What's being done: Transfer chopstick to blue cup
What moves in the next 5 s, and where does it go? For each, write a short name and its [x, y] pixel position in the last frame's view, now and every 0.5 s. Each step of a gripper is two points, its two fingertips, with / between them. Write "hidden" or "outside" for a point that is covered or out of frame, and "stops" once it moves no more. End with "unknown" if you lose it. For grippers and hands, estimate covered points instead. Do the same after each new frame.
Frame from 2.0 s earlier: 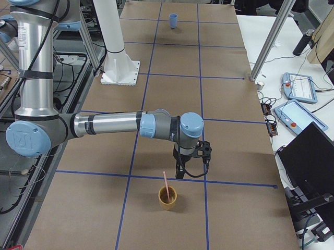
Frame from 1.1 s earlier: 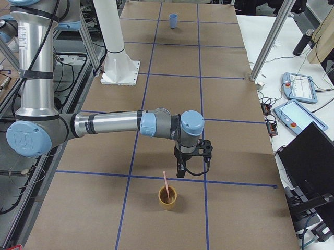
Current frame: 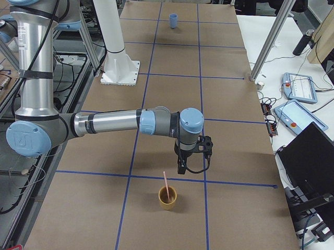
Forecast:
blue cup: [173, 21] [173, 21] [173, 21] [173, 21] [173, 21] [173, 21] [173, 21] [173, 21] [174, 21] [178, 21] [189, 21]
robot's left gripper: outside outside/[185, 2] [180, 4]/[180, 8] [175, 10]/[174, 13] [173, 12]/[172, 14] [172, 14]/[171, 17] [172, 16]/[171, 19] [172, 17]/[171, 19] [173, 19]/[173, 20] [174, 19]/[174, 19] [181, 17]/[181, 17]

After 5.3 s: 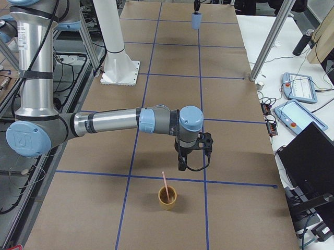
blue cup: [196, 21] [195, 36] [195, 52] [194, 65] [193, 66] [192, 68] stops
robot's left gripper: [193, 19]/[193, 19] [194, 41]/[194, 41] [193, 57]/[193, 57] [191, 62]/[191, 63] [189, 64]/[189, 65] [189, 59]/[191, 63] [193, 49]/[196, 54] stops
robot's right gripper: [181, 150]/[181, 168] [182, 146]/[182, 164] [186, 144]/[186, 162] [186, 144]/[186, 162] [186, 143]/[187, 161] [187, 142]/[189, 160] [181, 152]/[181, 171] [174, 163]/[170, 182] [171, 167]/[163, 185] [168, 171]/[162, 185] [168, 173]/[163, 182]

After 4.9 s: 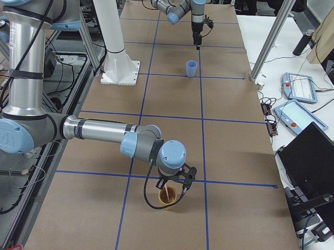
pink chopstick: [166, 187] [166, 187] [166, 187] [166, 187] [167, 187] [173, 185] [178, 184] [175, 186] [173, 189] [175, 189] [180, 188]
yellow-brown cup: [168, 198] [168, 198] [168, 198] [168, 198] [168, 198] [175, 194] [182, 191] [182, 191] [182, 192] [183, 194] [186, 199]
robot's right gripper: [168, 172]/[163, 183] [167, 173]/[163, 181] [168, 173]/[164, 181] [168, 172]/[164, 181] [168, 172]/[164, 180] [166, 174]/[165, 178] [167, 173]/[166, 175] [166, 174]/[165, 175] [163, 178]/[162, 179] [161, 183]/[160, 185] [165, 183]/[164, 184]

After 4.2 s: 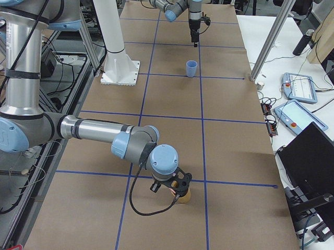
pink chopstick: [172, 190] [177, 189] [182, 188] [188, 179] [200, 142] [211, 105] [216, 74] [208, 57] [195, 50] [189, 49] [187, 51]
yellow-brown cup: [182, 192] [184, 196] [187, 201] [189, 204] stops
robot's left gripper: [192, 45]/[194, 49] [192, 45]/[194, 49] [192, 45]/[194, 49] [192, 45]/[194, 49] [193, 44]/[195, 48] [199, 35]/[201, 40] [203, 25]/[204, 29] [204, 18]/[204, 22] stops
robot's right gripper: [162, 180]/[161, 181] [161, 185]/[160, 186] [170, 178]/[169, 180] [177, 167]/[176, 169] [193, 139]/[192, 141] [211, 91]/[210, 92] [207, 60]/[206, 62] [201, 42]/[200, 43] [187, 38]/[187, 39] [180, 38]/[180, 39] [179, 40]/[179, 41]

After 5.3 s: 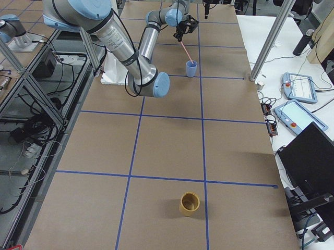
pink chopstick: [187, 53] [188, 56] [188, 58] stops
robot's left gripper: [204, 18]/[204, 21] [205, 17]/[205, 21] [205, 17]/[205, 20] [205, 16]/[205, 20] [206, 15]/[205, 19] [207, 5]/[207, 9] outside outside outside stops
robot's right gripper: [179, 43]/[179, 43] [180, 45]/[179, 46] [181, 48]/[180, 48] [187, 44]/[181, 51] [200, 49]/[192, 58] [207, 78]/[202, 90] [200, 123]/[200, 138] [197, 144]/[198, 161] [194, 152]/[193, 170] [190, 156]/[188, 174] [186, 159]/[183, 177]

